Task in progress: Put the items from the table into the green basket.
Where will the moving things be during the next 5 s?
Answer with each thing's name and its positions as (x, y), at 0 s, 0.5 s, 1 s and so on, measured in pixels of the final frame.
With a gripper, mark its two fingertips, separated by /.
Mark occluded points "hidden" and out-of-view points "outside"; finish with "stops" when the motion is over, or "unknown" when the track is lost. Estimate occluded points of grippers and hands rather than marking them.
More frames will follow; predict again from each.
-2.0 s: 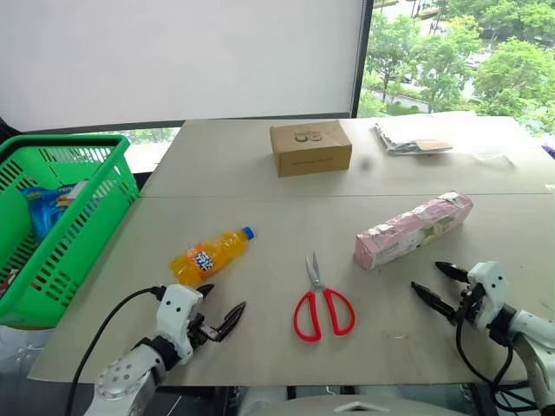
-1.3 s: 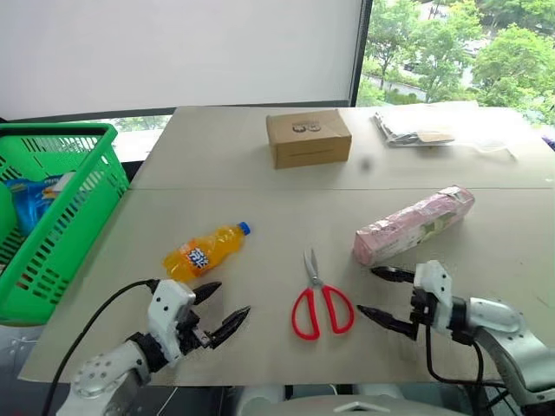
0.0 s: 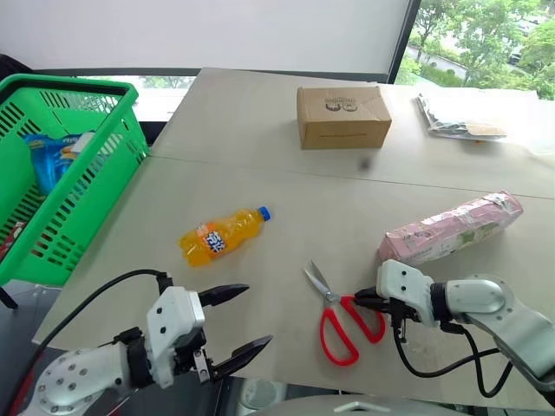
red-handled scissors: (345, 320) (343, 312) (342, 313) (340, 313) (339, 312) (329, 286) (369, 160) (415, 181) (413, 190) stops
orange soda bottle: (222, 237) (219, 237) (218, 240) (215, 242) (216, 243) (217, 244) (218, 245) (211, 250) (213, 249) (211, 242) (216, 235)
long pink package: (450, 231) (447, 229) (443, 226) (437, 227) (436, 227) (436, 228) (428, 231) (420, 229) (421, 230) stops
left gripper: (249, 287)/(272, 336) (253, 288)/(273, 337) (259, 268)/(277, 317) (254, 285)/(269, 340) (247, 290)/(262, 347) (245, 289)/(258, 344) (256, 212)/(278, 258) (251, 185)/(280, 217) (190, 215)/(222, 241) (187, 236)/(209, 258) (195, 231)/(218, 252)
right gripper: (355, 295)/(353, 301) (355, 289)/(353, 296) (365, 250)/(361, 260) (360, 275)/(356, 292) (354, 282)/(351, 293) (345, 267)/(343, 273) (392, 165)/(390, 168) (473, 121)/(460, 127) (389, 179)/(375, 211) (366, 215)/(359, 256) (366, 216)/(358, 257)

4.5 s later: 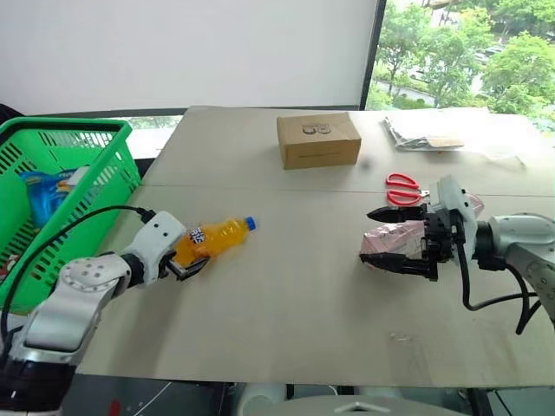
red-handled scissors: (413, 191) (414, 192) (412, 192) (422, 199) (434, 206) (411, 198) (388, 190) (397, 191) (405, 192) (403, 191) (408, 193)
orange soda bottle: (211, 242) (216, 235) (154, 159) (62, 159) (36, 224) hidden hidden hidden hidden hidden hidden
long pink package: (422, 231) (424, 232) (421, 232) (430, 238) (442, 245) (421, 235) (399, 226) (407, 228) (412, 228) (384, 196) (299, 108)
left gripper: (187, 236)/(209, 258) (195, 231)/(218, 252) (139, 165)/(167, 182) (45, 154)/(74, 165) (28, 178)/(54, 190) (147, 179)/(168, 204) (241, 179)/(258, 215) (242, 188)/(259, 227) (244, 192)/(261, 233) (253, 175)/(269, 215) (267, 123)/(286, 155)
right gripper: (366, 215)/(359, 256) (366, 216)/(358, 257) (359, 195)/(352, 238) (348, 159)/(341, 204) (351, 146)/(343, 190) (385, 177)/(378, 219) (419, 202)/(420, 242) (425, 198)/(426, 238) (428, 198)/(429, 234) (398, 197)/(395, 213) (313, 165)/(307, 175)

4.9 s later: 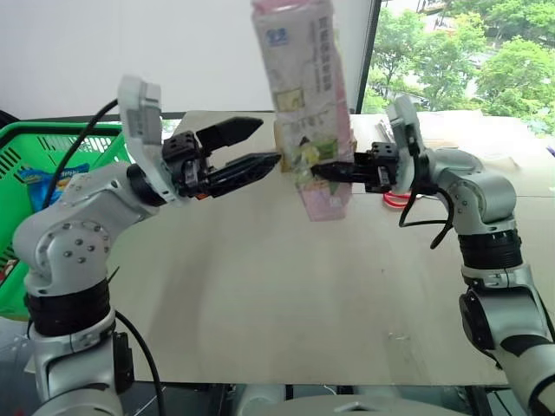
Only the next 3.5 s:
long pink package: (305, 104) (276, 123) (264, 129) (122, 88) (29, 116) (8, 151) (41, 196) (36, 211)
left gripper: (264, 121)/(282, 155) (281, 130)/(301, 154) (275, 127)/(294, 139) (118, 89)/(142, 93) (29, 133)/(46, 145) outside (44, 146)/(56, 164) (219, 209)/(247, 230)
right gripper: (316, 161)/(310, 170) (302, 181)/(295, 194) (314, 183)/(307, 212) (349, 155)/(341, 187) (360, 130)/(357, 168) (357, 126)/(356, 166) (365, 143)/(359, 180) (392, 206)/(376, 230)

